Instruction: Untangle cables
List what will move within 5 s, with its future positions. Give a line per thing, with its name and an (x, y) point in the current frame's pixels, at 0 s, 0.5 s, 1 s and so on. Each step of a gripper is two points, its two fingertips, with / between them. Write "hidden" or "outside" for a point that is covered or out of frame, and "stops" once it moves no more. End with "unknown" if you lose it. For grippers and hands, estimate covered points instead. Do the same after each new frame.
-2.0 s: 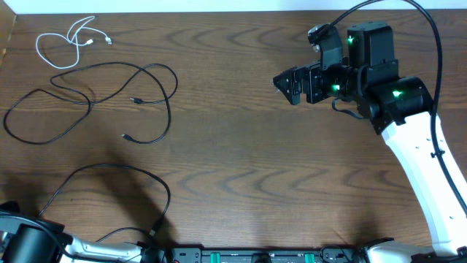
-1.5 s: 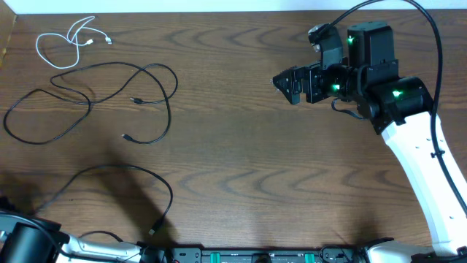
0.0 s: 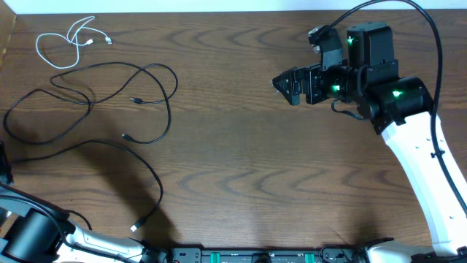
robot's left gripper: (2, 169)/outside (46, 207)/(45, 182) (61, 218)/(64, 195) (62, 214)/(65, 189) (79, 221)/(82, 202) (86, 202)/(86, 200) (94, 179)/(93, 178) (95, 185)/(94, 174) (104, 163)/(120, 138) (124, 168)/(143, 149) (133, 169)/(146, 158)

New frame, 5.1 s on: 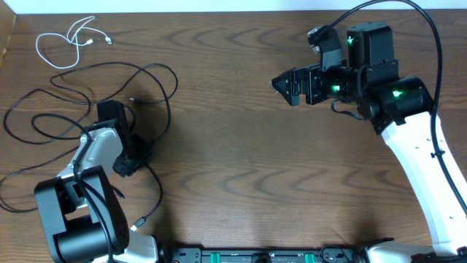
shorter black USB cable: (80, 182) (76, 183) (71, 184) (71, 185) (71, 186) (71, 186) (70, 186) (69, 185) (69, 182) (69, 181) (67, 175)
robot's left gripper: (135, 167)/(144, 159) (138, 166)/(139, 165) (130, 169)/(130, 168) (116, 186)/(139, 164) (116, 191)/(124, 160) (133, 217)/(124, 190) (142, 228)/(127, 203) (136, 226)/(125, 209) (127, 216)/(126, 213) (124, 214)/(124, 213) (116, 203)/(116, 202)

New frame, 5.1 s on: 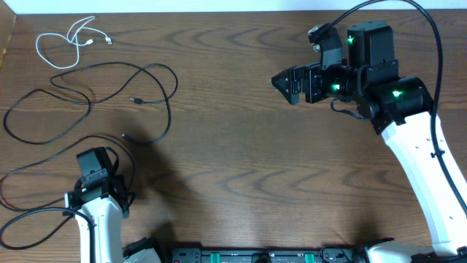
robot's left gripper: (113, 201)/(113, 199) (98, 189)/(98, 188) (95, 208)/(102, 185) (90, 176)/(106, 148) (136, 152)/(164, 134) (138, 150)/(168, 132) (126, 142)/(160, 126) stops
robot's right gripper: (273, 80)/(304, 72) (273, 80)/(304, 72) (273, 80)/(304, 72) (277, 75)/(308, 67) (317, 77)/(351, 80) (332, 94)/(369, 100) (356, 115)/(401, 120) (352, 139)/(395, 143) (351, 142)/(393, 146) (352, 142)/(393, 146) (357, 146)/(400, 151)

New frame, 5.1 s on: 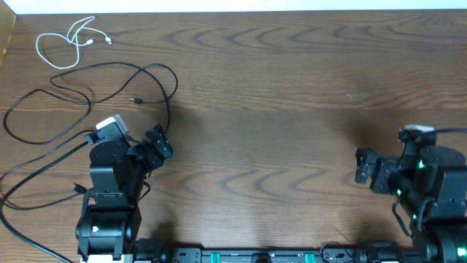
robot's left gripper: (127, 142)/(161, 126) (127, 142)/(161, 126) (127, 142)/(161, 126) (127, 142)/(161, 126) (127, 142)/(161, 126) (127, 142)/(161, 126) (127, 142)/(161, 126) (127, 142)/(161, 126) (129, 152)/(163, 137) (138, 143)/(177, 144) (140, 145)/(180, 150)
robot's right gripper: (359, 152)/(402, 157) (359, 146)/(406, 143) (352, 143)/(397, 140) (348, 145)/(391, 141) (347, 148)/(388, 145) stops

